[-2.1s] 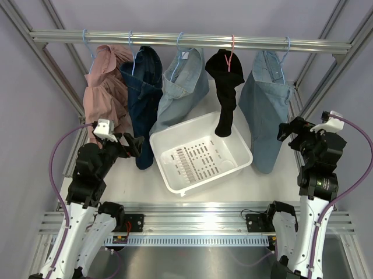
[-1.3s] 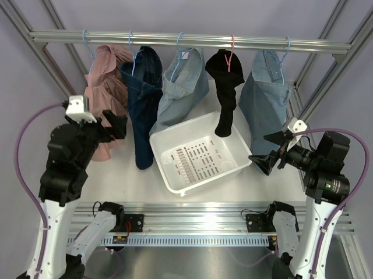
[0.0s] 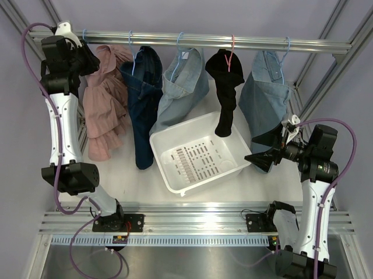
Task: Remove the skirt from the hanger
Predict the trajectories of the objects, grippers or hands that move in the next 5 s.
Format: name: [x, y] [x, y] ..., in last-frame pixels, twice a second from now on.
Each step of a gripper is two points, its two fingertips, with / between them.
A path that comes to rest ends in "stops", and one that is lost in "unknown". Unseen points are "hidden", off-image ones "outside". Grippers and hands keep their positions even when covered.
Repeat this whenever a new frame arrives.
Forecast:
pink ruffled skirt: [107, 100] [113, 99] [109, 108] [114, 134] [133, 133] [142, 135] [140, 140] [144, 140] [149, 135] stops
blue wire hanger: [96, 65] [99, 61] [94, 75] [100, 106] [117, 114] [129, 117] [132, 121] [136, 125] [140, 128] stops
robot's left gripper: [93, 61]/[98, 60] [98, 58]/[99, 58] [88, 64]/[88, 64] [94, 111]/[94, 110] [115, 114]/[115, 114] [126, 116]/[127, 117] [128, 122]/[128, 122] [129, 133]/[129, 133] [133, 141]/[133, 141] [136, 143]/[136, 143] [135, 143]/[136, 143]
robot's right gripper: [245, 156]/[252, 139] [245, 158]/[251, 141] [245, 159]/[250, 142] [239, 157]/[243, 138] [211, 128]/[219, 108] [165, 117]/[178, 100] [153, 98]/[167, 88] [166, 83]/[166, 83] [175, 76]/[175, 76] [168, 76]/[171, 74] [171, 73]/[171, 73]

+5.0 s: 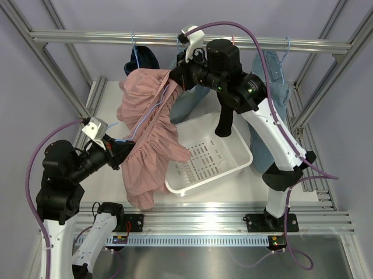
pink ruffled skirt: [149, 135] [148, 135] [146, 139] [147, 163] [145, 166] [143, 170] [140, 180] [140, 185] stops
blue wire hanger: [142, 128] [143, 126] [136, 122] [103, 111] [88, 120] [87, 125] [102, 125] [107, 110] [112, 89] [114, 67] [118, 61]
robot's left gripper: [135, 143]/[136, 143] [136, 143]/[136, 143] [129, 138]/[129, 138] [101, 124]/[102, 124] [80, 137]/[80, 137] [80, 142]/[80, 142] [96, 135]/[96, 135] [103, 109]/[104, 109] [107, 81]/[107, 81] [109, 63]/[109, 63] [114, 57]/[114, 57]
robot's right gripper: [170, 73]/[170, 73] [177, 80]/[178, 79] [171, 99]/[171, 99] [148, 128]/[148, 128] [132, 124]/[132, 124] [130, 147]/[130, 146] [158, 160]/[157, 139] [208, 165]/[206, 144] [224, 173]/[220, 150] [226, 177]/[220, 154] [226, 179]/[219, 155]

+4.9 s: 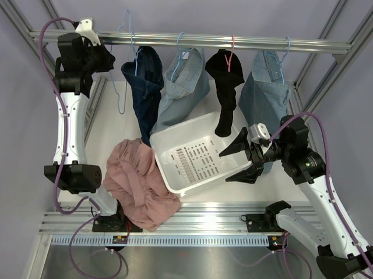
pink ruffled skirt: [140, 185] [140, 185] [140, 185] [140, 185] [140, 185] [140, 185] [137, 183] [131, 165] [150, 139] [171, 138] [179, 146]
blue wire hanger: [118, 60] [118, 65] [114, 72] [112, 75] stops
robot's left gripper: [113, 57]/[113, 57] [114, 63]/[116, 63] [105, 67]/[123, 65] [93, 105]/[117, 102] [117, 163]/[134, 153] [129, 174]/[140, 163] [130, 164]/[130, 164] [114, 144]/[114, 144] [121, 95]/[121, 95] [194, 107]/[194, 107] [203, 138]/[203, 138]
robot's right gripper: [226, 179]/[219, 155] [226, 179]/[219, 155] [226, 179]/[219, 155] [225, 178]/[221, 154] [225, 172]/[225, 149] [226, 169]/[226, 147] [227, 169]/[227, 147] [227, 168]/[227, 147] [227, 164]/[229, 143] [228, 161]/[232, 141] [229, 160]/[233, 140]

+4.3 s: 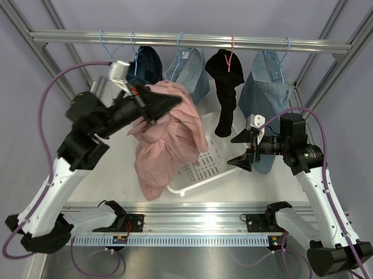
pink ruffled skirt: [168, 135] [176, 143] [184, 151] [192, 159] stops
black skirt: [225, 87] [225, 87] [225, 87] [225, 87] [225, 87] [221, 80] [220, 81] [222, 87] [227, 86] [235, 81] [237, 89]
pink wire hanger: [229, 63] [229, 63] [229, 63] [229, 63] [229, 63] [227, 60] [227, 59] [228, 61] [233, 62] [240, 60] [240, 70]
robot's left gripper: [179, 96]/[179, 96] [200, 125]/[201, 125] [197, 145]/[208, 152] [183, 136]/[202, 148] [163, 144]/[182, 152] [160, 151]/[177, 158] [159, 153]/[177, 159] [160, 154]/[178, 160] [162, 153]/[179, 159] [165, 153]/[182, 159] [166, 150]/[184, 158]
robot's right gripper: [228, 161]/[231, 141] [228, 161]/[232, 140] [231, 157]/[236, 138] [239, 141]/[247, 119] [233, 90]/[248, 83] [229, 63]/[243, 62] [225, 63]/[238, 62] [221, 62]/[233, 63] [227, 66]/[233, 68] [236, 65]/[236, 65] [237, 66]/[237, 66]

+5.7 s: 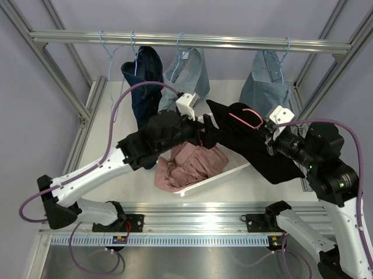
black skirt: [255, 141] [262, 152] [266, 156] [264, 162] [267, 160] [267, 158] [267, 161] [266, 162] [263, 164] [261, 166] [257, 168]
pink wire hanger: [251, 129] [255, 139] [258, 149] [262, 153] [268, 129] [261, 111] [254, 103] [251, 109] [246, 121] [240, 126] [236, 121]
robot's left gripper: [205, 126]/[223, 133] [228, 123]/[228, 123] [217, 114]/[217, 114] [211, 121]/[211, 121] [222, 128]/[222, 129] [251, 156]/[251, 156] [261, 166]/[261, 166] [246, 150]/[258, 165] [233, 121]/[246, 124] [243, 120]/[249, 117] [248, 111]/[248, 111]
robot's right gripper: [252, 128]/[252, 128] [256, 142]/[256, 142] [262, 155]/[262, 155] [272, 160]/[272, 160] [278, 139]/[278, 139] [267, 113]/[267, 113] [256, 106]/[256, 106] [260, 109]/[260, 109] [250, 129]/[250, 129] [247, 136]/[247, 136] [247, 138]/[250, 134]

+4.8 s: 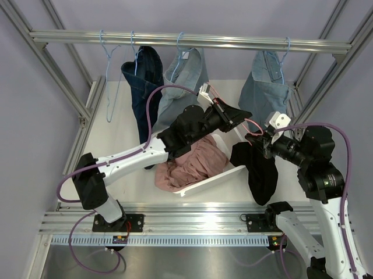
black skirt: [258, 167] [256, 170] [256, 170] [260, 183] [261, 187] stops
pink wire hanger: [238, 124] [233, 117] [232, 116] [227, 114] [231, 116] [238, 119] [242, 103] [246, 81] [247, 74] [251, 77] [247, 78]
robot's left gripper: [249, 113]/[249, 112] [244, 109]/[244, 109] [244, 109]/[244, 109] [238, 100]/[238, 100] [229, 101]/[236, 90] [211, 99]/[226, 92] [178, 103]/[196, 109] [159, 137]/[175, 148] [161, 147]/[177, 160] [170, 153]/[184, 168] [171, 153]/[185, 168]
robot's right gripper: [246, 135]/[246, 135] [247, 151]/[262, 135] [248, 154]/[260, 138] [246, 140]/[247, 138] [248, 141]/[248, 141] [248, 145]/[248, 145] [249, 128]/[249, 128] [246, 100]/[246, 100] [244, 93]/[244, 93] [241, 97]/[248, 98] [252, 120]/[274, 109]

